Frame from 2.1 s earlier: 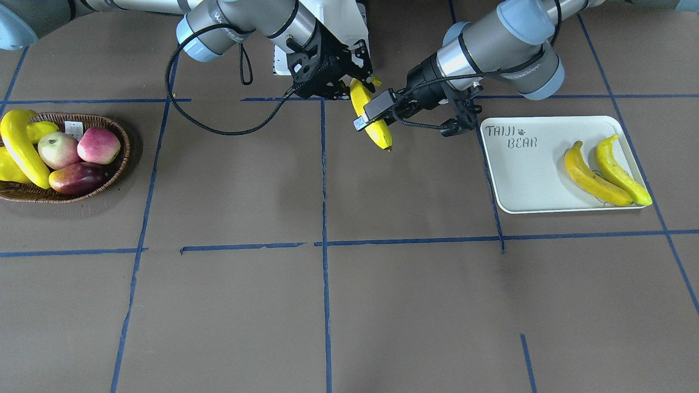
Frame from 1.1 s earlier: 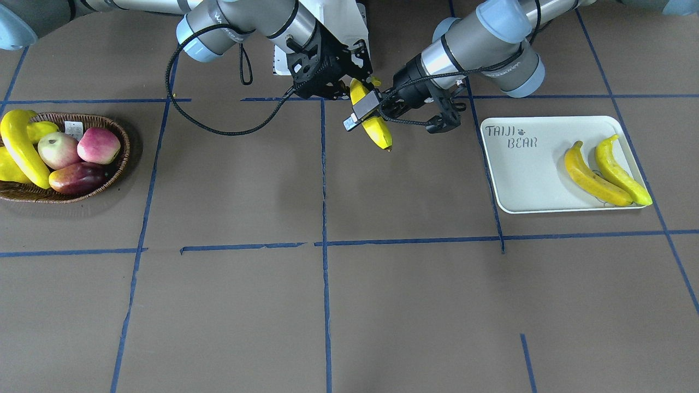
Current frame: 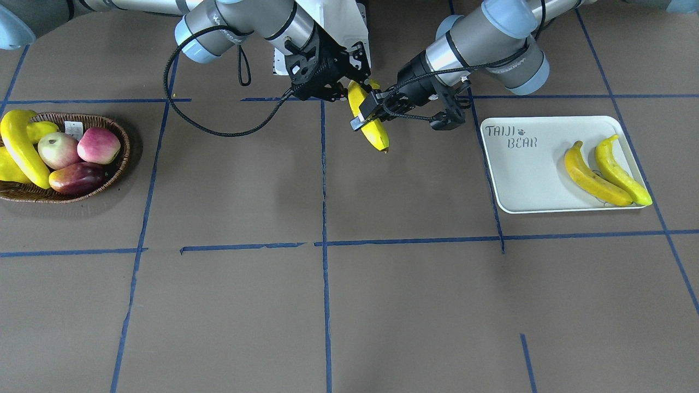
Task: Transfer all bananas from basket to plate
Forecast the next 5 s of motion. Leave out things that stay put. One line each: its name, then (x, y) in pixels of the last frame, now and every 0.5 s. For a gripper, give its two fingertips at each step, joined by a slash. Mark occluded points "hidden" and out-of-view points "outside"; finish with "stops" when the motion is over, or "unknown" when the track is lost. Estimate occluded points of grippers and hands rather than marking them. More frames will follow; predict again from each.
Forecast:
yellow banana: (367, 118) (369, 118) (408, 128) (471, 144) (534, 161) (558, 171) (570, 179) stops
robot's left gripper: (361, 127)/(353, 127) (364, 130)/(356, 130) (383, 143)/(375, 144) (458, 173)/(453, 177) (532, 176)/(527, 181) (580, 186)/(575, 191) (596, 185)/(586, 197) (610, 171)/(599, 187) (590, 165)/(577, 175) (574, 160)/(559, 168) (573, 160)/(557, 167)
robot's right gripper: (371, 92)/(358, 101) (376, 82)/(344, 105) (352, 94)/(316, 113) (281, 132)/(244, 144) (215, 156)/(176, 166) (192, 157)/(152, 169) (190, 156)/(151, 168) (168, 152)/(128, 165) (94, 132)/(53, 149) (33, 110)/outside (24, 121)/outside

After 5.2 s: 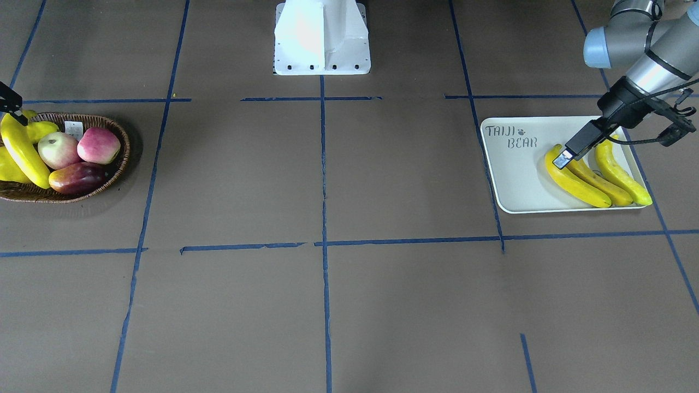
yellow banana: (23, 148) (24, 150) (26, 151) (27, 153) (45, 157) (66, 161) (95, 164) (229, 152) (324, 141) (353, 136) (367, 134)
robot's left gripper: (572, 160)/(556, 167) (570, 159)/(554, 167) (568, 159)/(552, 167) (567, 159)/(551, 166) (564, 158)/(548, 164) (545, 154)/(527, 155) (516, 153)/(497, 151) (465, 146)/(446, 145) (424, 141)/(406, 146) (396, 140)/(376, 150) (381, 137)/(360, 146)
robot's right gripper: (25, 124)/outside (41, 124)/(6, 137) (41, 127)/(14, 137) (37, 131)/(21, 137) (36, 126)/(20, 133) (54, 132)/(38, 141) (153, 144)/(139, 154) (263, 131)/(249, 141) (335, 116)/(320, 125) (365, 116)/(349, 124) (376, 109)/(361, 118)

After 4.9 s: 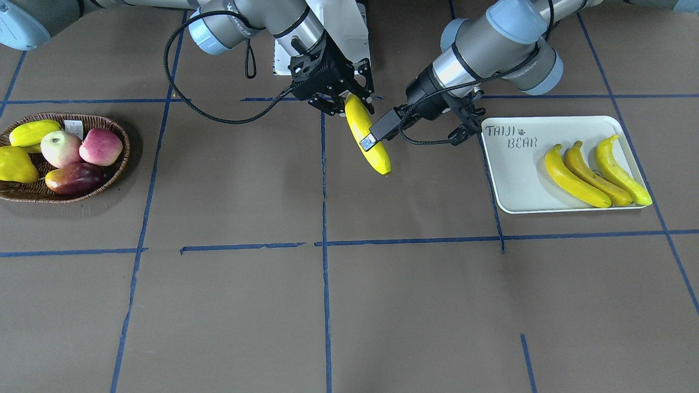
yellow banana: (367, 134) (369, 131) (372, 128) (372, 128) (373, 129) (380, 132) (419, 143) (467, 158) (510, 171) (524, 174) (538, 178)
robot's left gripper: (382, 137)/(361, 146) (378, 138)/(358, 147) (372, 143)/(361, 148) (370, 144)/(362, 148) (373, 145)/(365, 149) (378, 147)/(371, 151) (409, 162)/(402, 168) (466, 179)/(459, 186) (531, 188)/(524, 195) (555, 190)/(547, 197) (565, 190)/(555, 199)
robot's right gripper: (375, 110)/(360, 118) (378, 107)/(363, 115) (379, 105)/(364, 114) (379, 105)/(363, 114) (379, 99)/(348, 117) (334, 104)/(299, 123) (259, 129)/(223, 145) (162, 147)/(125, 164) (79, 153)/(37, 171) outside outside

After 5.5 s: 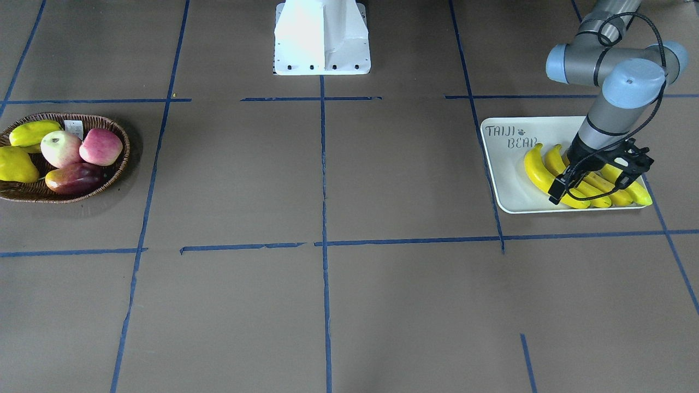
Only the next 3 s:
robot's left gripper: (571, 186)/(552, 202) (588, 172)/(560, 186) (653, 160)/(617, 164) outside/(687, 135) outside stops

